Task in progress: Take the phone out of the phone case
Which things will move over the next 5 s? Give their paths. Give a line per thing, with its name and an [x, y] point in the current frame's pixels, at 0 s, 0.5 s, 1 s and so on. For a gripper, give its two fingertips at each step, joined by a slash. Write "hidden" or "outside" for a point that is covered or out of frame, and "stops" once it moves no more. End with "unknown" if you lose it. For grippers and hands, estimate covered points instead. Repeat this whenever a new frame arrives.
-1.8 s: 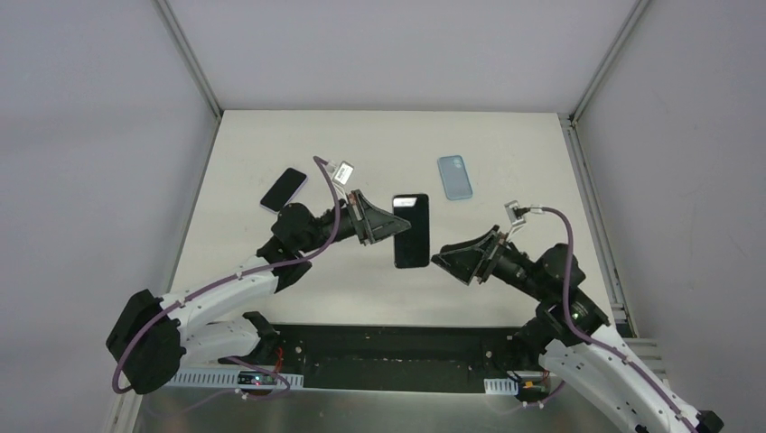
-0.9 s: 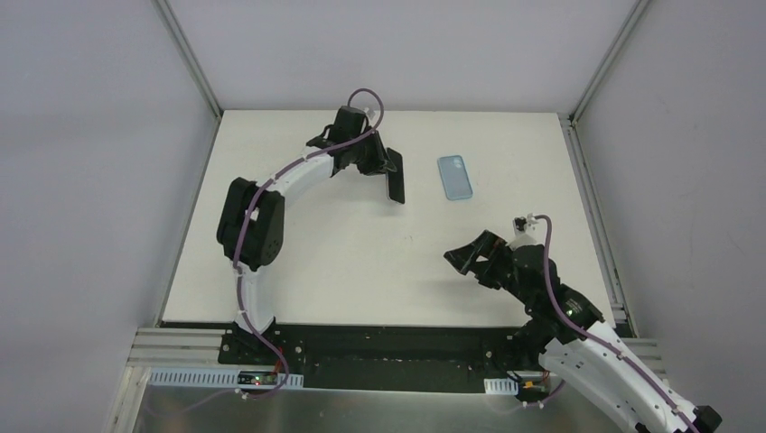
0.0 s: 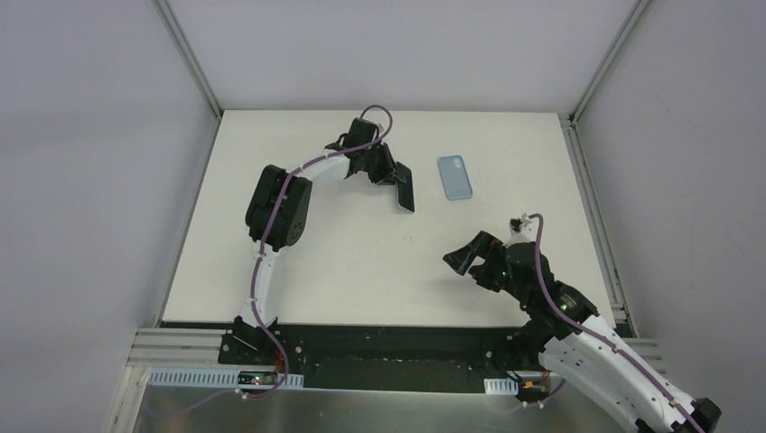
robot's left gripper: [405, 180]/[406, 179] [407, 182]/[408, 181] [402, 184]/[404, 182] [393, 187]/[400, 183] [364, 182]/[377, 174] [290, 173]/[303, 163] [257, 187]/[270, 176] [266, 193]/[277, 181] [276, 193]/[287, 183] [245, 199]/[265, 177] [256, 204]/[274, 183]

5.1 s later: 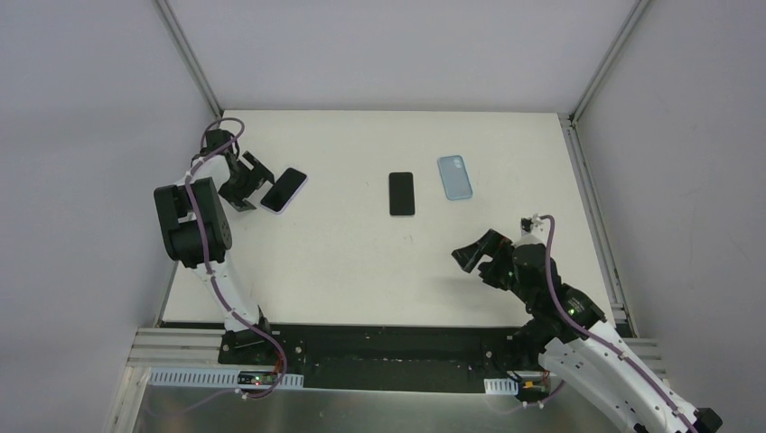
phone in lilac case: [284, 190] [298, 183] [302, 181] [304, 181] [304, 181] [304, 181] [304, 181] [304, 181] [305, 182] [307, 187] [321, 197]
robot's left gripper: [257, 203]/[275, 183] [283, 201]/[301, 186] [289, 204]/[315, 189] [283, 193]/[311, 180] [287, 191]/[317, 183] [291, 192]/[320, 185] [300, 161]/[313, 157] [295, 153]/[296, 152] [303, 147]/[303, 147] [304, 155]/[304, 155] [314, 171]/[314, 171]

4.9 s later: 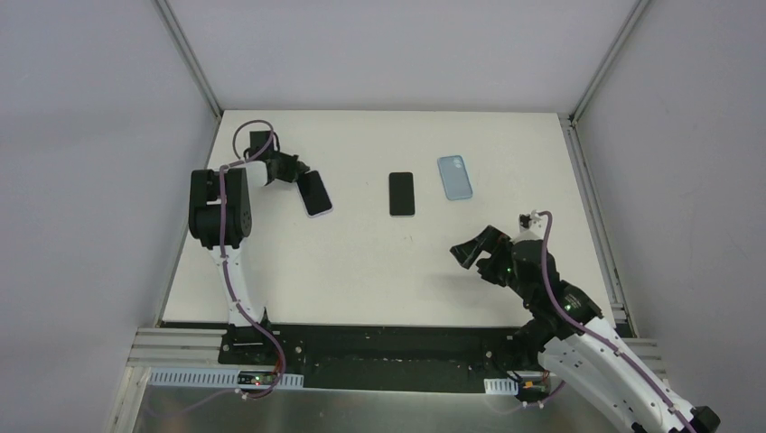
phone in lilac case: [314, 193] [348, 212] [378, 229] [396, 242] [411, 255] [415, 260] stops
robot's left gripper: [310, 167]/[310, 167] [338, 193]/[338, 193] [359, 205]/[359, 205] [378, 218]/[378, 218] [395, 235]/[395, 235] [368, 248]/[378, 241] [386, 255]/[397, 251] [394, 250]/[404, 246] [379, 249]/[392, 245] [372, 249]/[386, 244] [371, 249]/[384, 245]
robot's right gripper: [453, 248]/[477, 261] [454, 249]/[477, 261] [447, 249]/[470, 262] [429, 243]/[453, 258] [425, 245]/[449, 259] [427, 238]/[451, 252] [416, 248]/[439, 259] [413, 258]/[437, 268] [423, 257]/[450, 267] [429, 252]/[455, 264] [421, 255]/[446, 267]

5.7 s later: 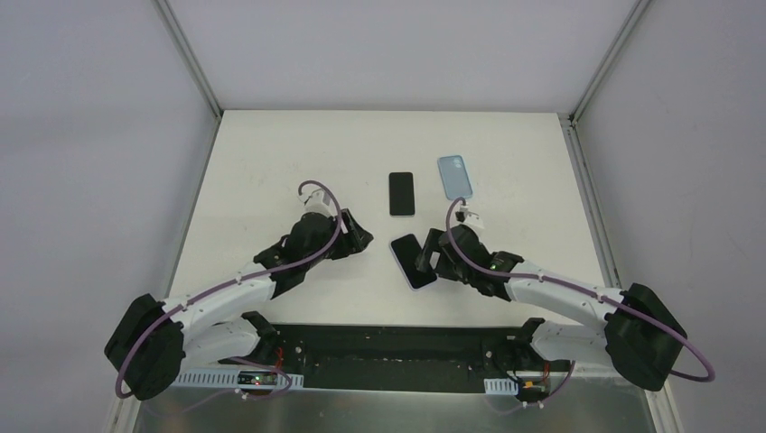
robot's left gripper: [353, 239]/[371, 235] [339, 243]/[364, 234] [344, 250]/[369, 242] [344, 250]/[369, 242] [336, 250]/[360, 241] [335, 252]/[360, 243] [335, 252]/[360, 243] [334, 253]/[359, 242] [352, 243]/[376, 233] [390, 242]/[409, 237] [408, 241]/[425, 237]
robot's right gripper: [417, 260]/[447, 268] [403, 263]/[435, 260] [403, 277]/[434, 269] [396, 277]/[427, 268] [398, 272]/[428, 262] [399, 271]/[426, 262] [400, 271]/[424, 262] [404, 269]/[428, 261] [413, 274]/[438, 265] stops

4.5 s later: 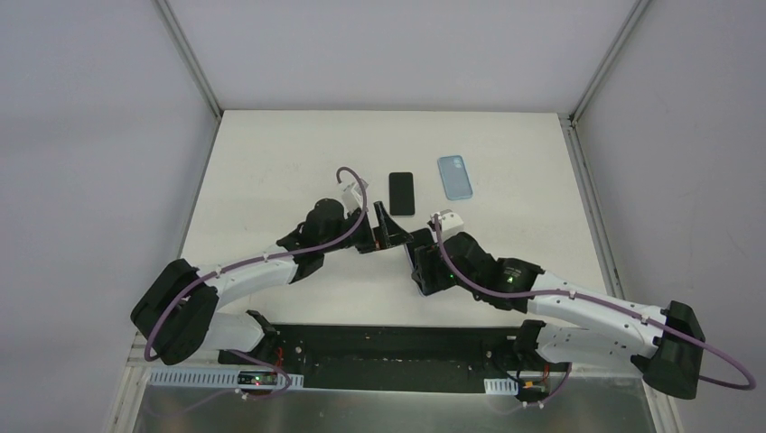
phone in lilac case: [427, 261] [428, 260] [429, 258] [429, 258] [426, 255] [409, 236] [392, 217] [386, 211] [377, 201] stops
robot's left gripper: [393, 240]/[412, 236] [409, 242]/[425, 238] [418, 238]/[427, 236] [421, 238]/[426, 236] [425, 236]/[426, 236] [415, 227]/[416, 227] [379, 195]/[379, 195] [369, 189]/[370, 188] [356, 181]/[356, 181] stops
robot's right gripper: [415, 273]/[439, 263] [415, 272]/[439, 262] [415, 271]/[440, 260] [415, 271]/[440, 260] [415, 271]/[440, 260] [413, 261]/[445, 250] [418, 235]/[440, 239] [406, 234]/[415, 236] [400, 233]/[408, 236] [393, 233]/[399, 235] [390, 227]/[392, 228]

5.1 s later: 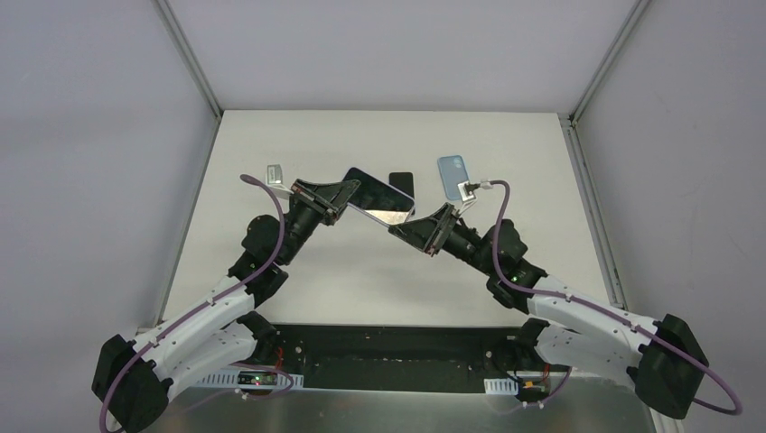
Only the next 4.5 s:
phone in lilac case: [378, 199] [378, 196] [381, 197] [388, 201] [393, 201] [394, 201] [394, 202] [396, 210] [392, 211] [387, 216]
robot's left gripper: [358, 181]/[358, 180] [358, 180]/[358, 179] [361, 180]/[361, 179] [369, 182]/[369, 181] [377, 180]/[377, 179] [379, 182]/[378, 180] [379, 183]/[379, 182] [380, 187]/[380, 186] [369, 187]/[369, 186] [368, 193]/[368, 192]
robot's right gripper: [390, 227]/[392, 228] [389, 226]/[389, 226] [390, 226]/[391, 225] [396, 235]/[397, 232] [399, 235]/[400, 232] [399, 237]/[400, 232] [400, 238]/[401, 234] [401, 260]/[407, 238] [432, 240]/[440, 227] [436, 215]/[440, 221]

